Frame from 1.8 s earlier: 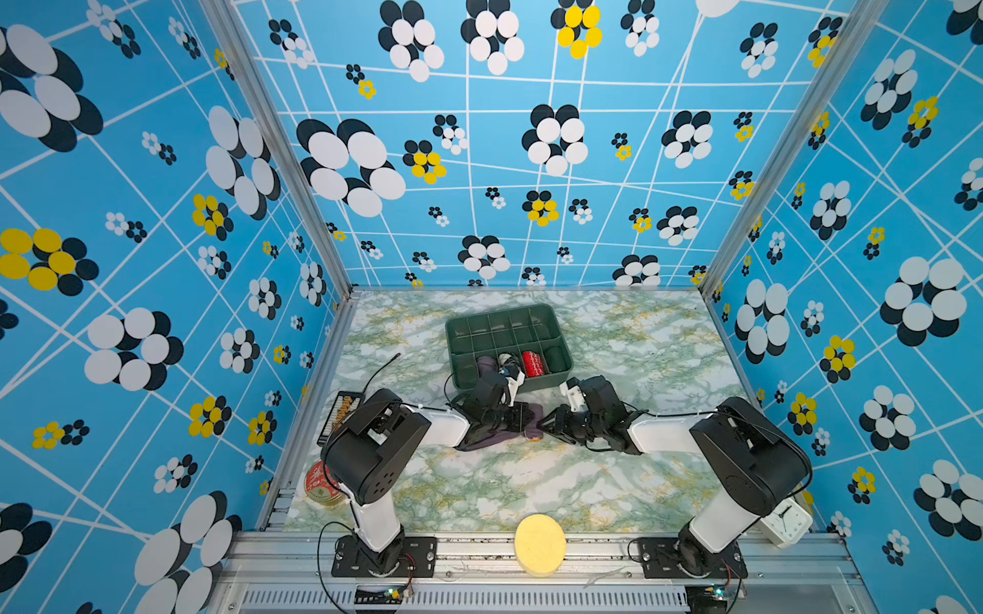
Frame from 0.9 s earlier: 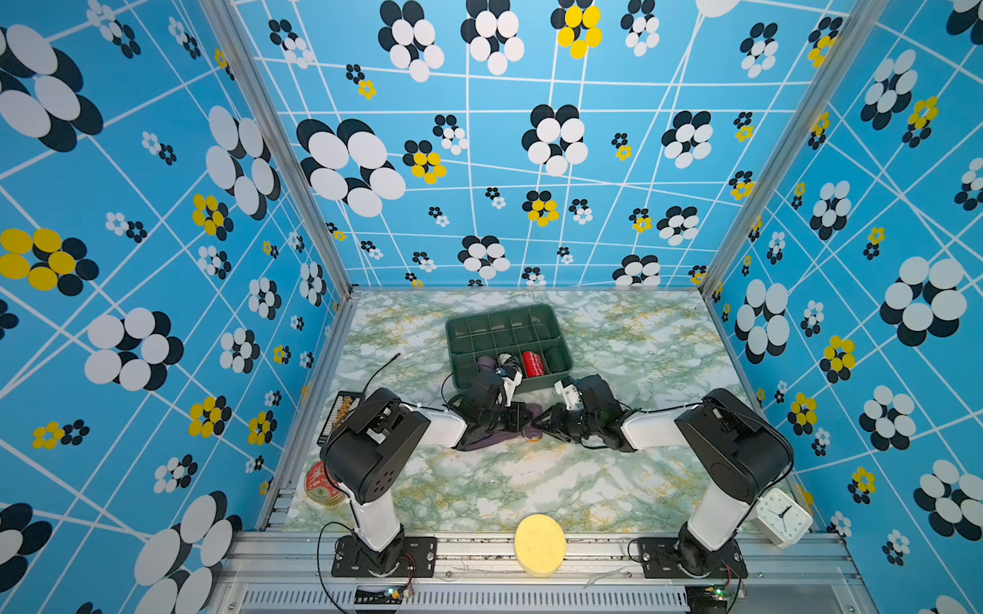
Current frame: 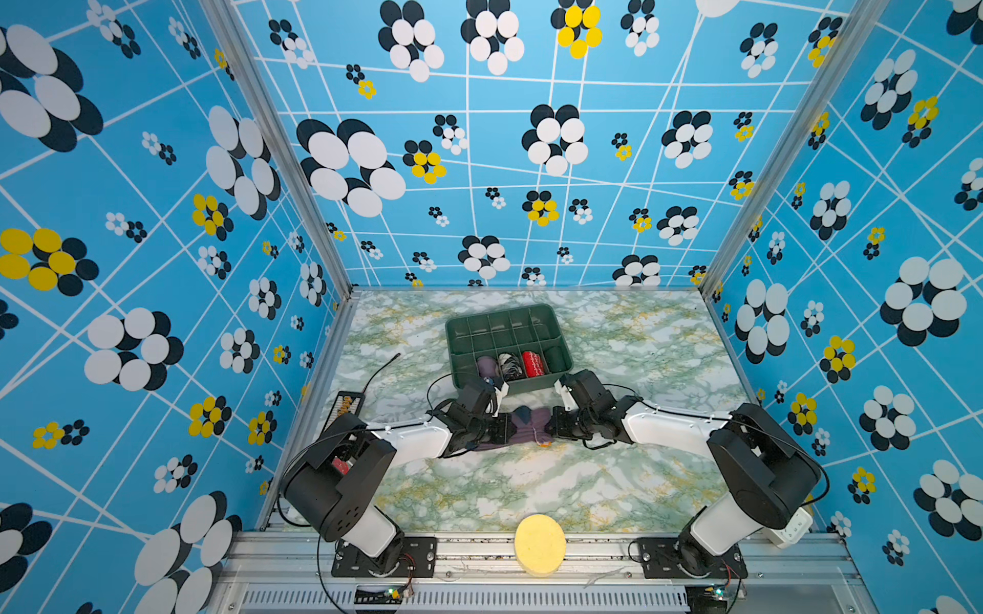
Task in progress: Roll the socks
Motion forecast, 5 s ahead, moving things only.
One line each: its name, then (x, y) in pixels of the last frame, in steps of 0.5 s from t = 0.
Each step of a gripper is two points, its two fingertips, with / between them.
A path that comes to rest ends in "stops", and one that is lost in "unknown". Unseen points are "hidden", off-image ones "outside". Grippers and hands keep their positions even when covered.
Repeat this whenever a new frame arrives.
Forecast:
robot's left gripper: (515, 430)/(516, 430) (508, 437)/(508, 437) (508, 440)/(508, 440) (513, 447)/(513, 447) (516, 449)/(516, 449) (533, 421)/(533, 421) (547, 421)/(547, 421) (548, 423)/(548, 423) (549, 419)/(549, 419) stops
robot's right gripper: (546, 429)/(547, 429) (549, 431)/(551, 431) (554, 427)/(556, 427) (559, 427)/(561, 426) (560, 426)/(562, 425) (561, 425)/(563, 425) (559, 425)/(560, 425) (557, 425)/(559, 425) (557, 425)/(559, 425) (555, 426)/(559, 425) (553, 418)/(570, 418)

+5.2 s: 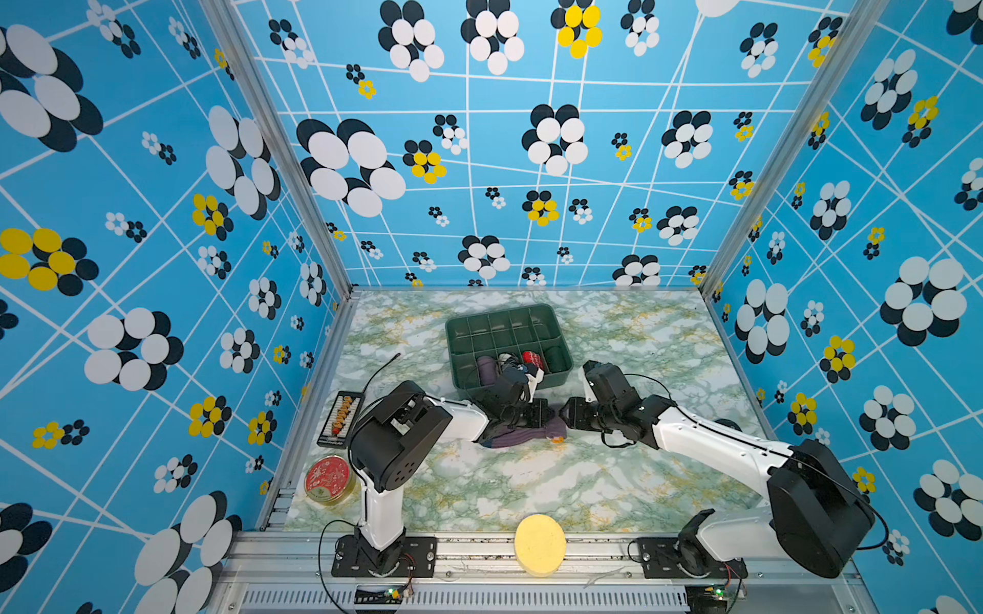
robot's left gripper: (554, 415)/(554, 415) (554, 415)/(554, 415) (553, 416)/(553, 416) (549, 417)/(549, 417) (548, 417)/(548, 417) (546, 416)/(546, 416) (542, 411)/(542, 411) (542, 411)/(542, 411) (540, 422)/(541, 422) (534, 425)/(541, 425) (529, 424)/(536, 425)
robot's right gripper: (560, 414)/(574, 415) (568, 425)/(578, 427) (562, 423)/(572, 426) (557, 422)/(566, 424) (550, 419)/(559, 422) (545, 417)/(554, 421) (544, 416)/(545, 416) (544, 417)/(545, 417) (549, 426)/(550, 426) stops

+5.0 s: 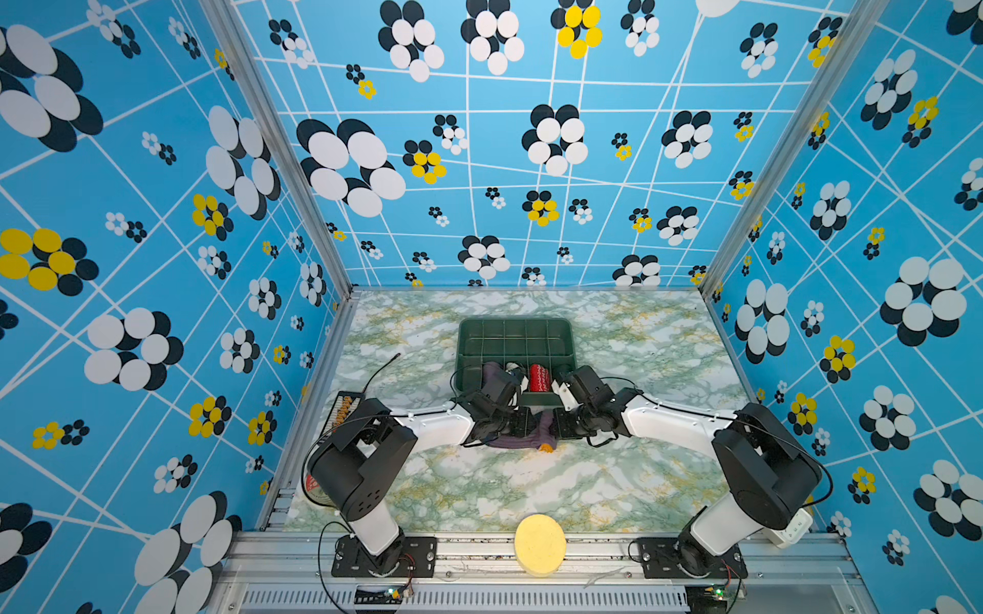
robot's left gripper: (529, 424)/(536, 425) (525, 414)/(532, 415) (520, 398)/(526, 399) (519, 386)/(525, 387) (534, 418)/(541, 419) (547, 428)/(549, 428) stops

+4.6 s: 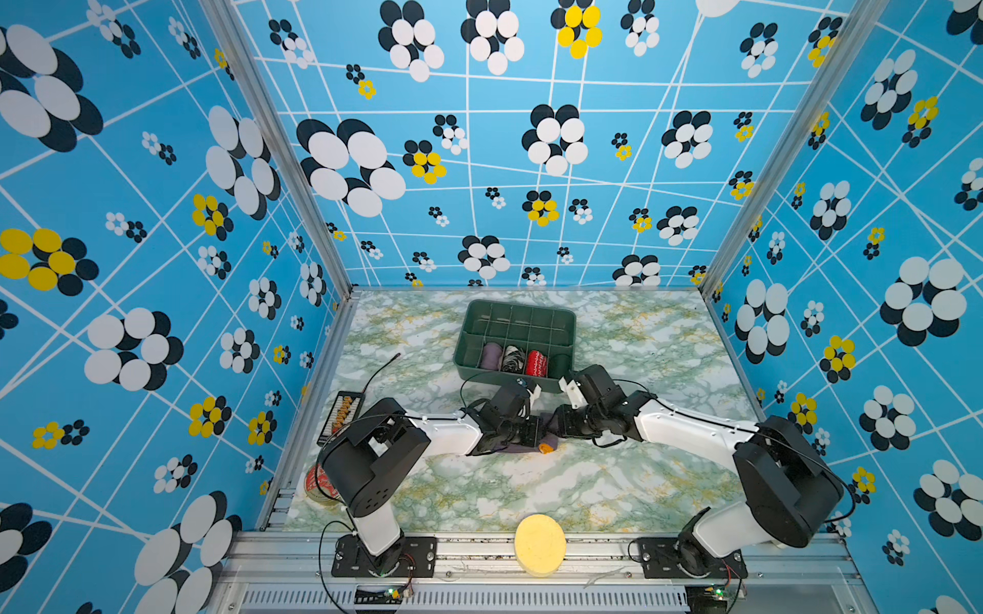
robot's left gripper: (545, 433)/(545, 434) (544, 434)/(544, 434) (539, 433)/(539, 433) (540, 433)/(540, 433) (541, 433)/(541, 433) (534, 431)/(540, 432) (518, 445)/(519, 445) (518, 441)/(518, 441) stops
robot's right gripper: (547, 429)/(559, 429) (554, 431)/(565, 436) (548, 431)/(557, 437) (546, 430)/(554, 436) (542, 435)/(549, 438) (544, 436)/(547, 436) (547, 436)/(550, 437) (547, 439)/(550, 439) (557, 438)/(559, 438) stops

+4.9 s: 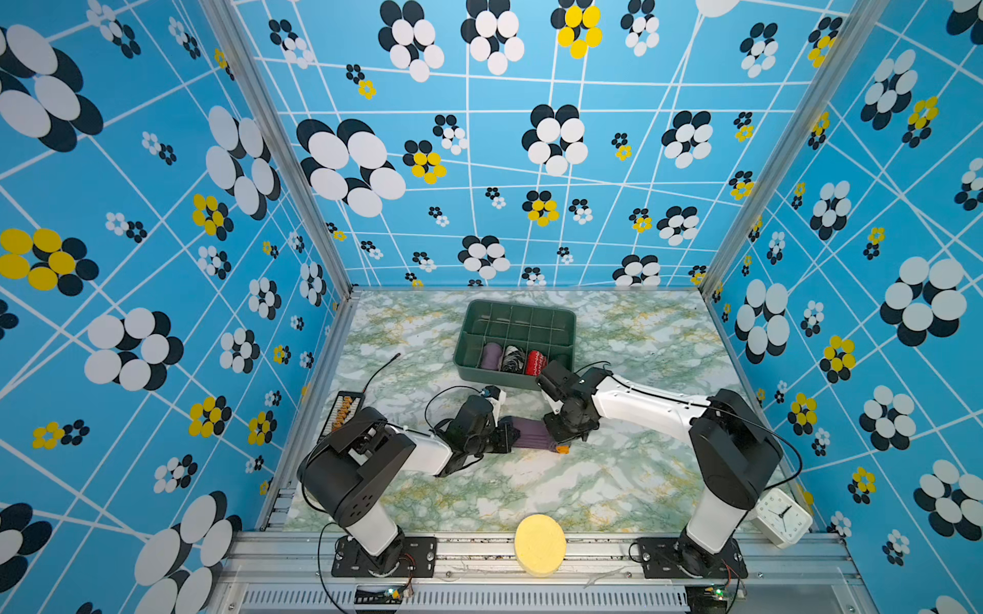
robot's left gripper: (519, 436)/(519, 436) (521, 447)/(521, 447) (529, 434)/(529, 434) (545, 428)/(545, 428) (552, 423)/(552, 423) (552, 424)/(552, 424) (539, 432)/(539, 432) (543, 424)/(543, 424) (552, 425)/(552, 425) stops

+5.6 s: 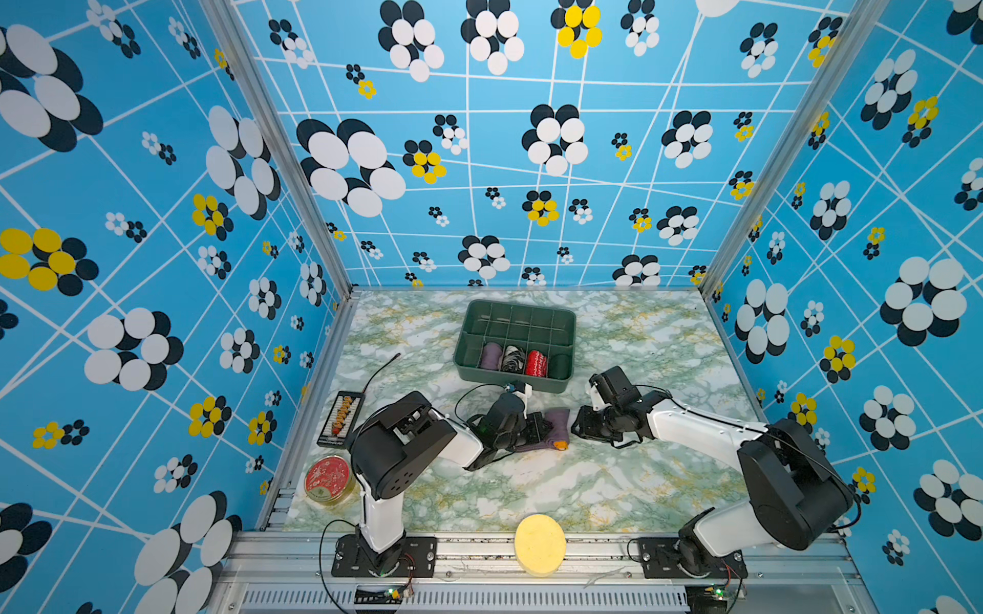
purple socks with orange patch: (542, 431) (541, 431) (535, 432) (532, 432) (530, 430) (528, 428) (525, 431) stops
robot's left gripper: (552, 428)/(552, 428) (553, 427)/(553, 427) (549, 431)/(549, 431) (544, 434)/(544, 434) (541, 430)/(541, 430) (541, 428)/(541, 428) (527, 427)/(532, 427) (518, 421)/(522, 421) (516, 443)/(516, 443) (517, 435)/(517, 435) (513, 426)/(519, 426)
robot's right gripper: (572, 430)/(584, 432) (565, 425)/(576, 427) (556, 428)/(567, 430) (548, 429)/(561, 431) (541, 426)/(551, 428) (544, 424)/(545, 424) (543, 429)/(544, 429) stops

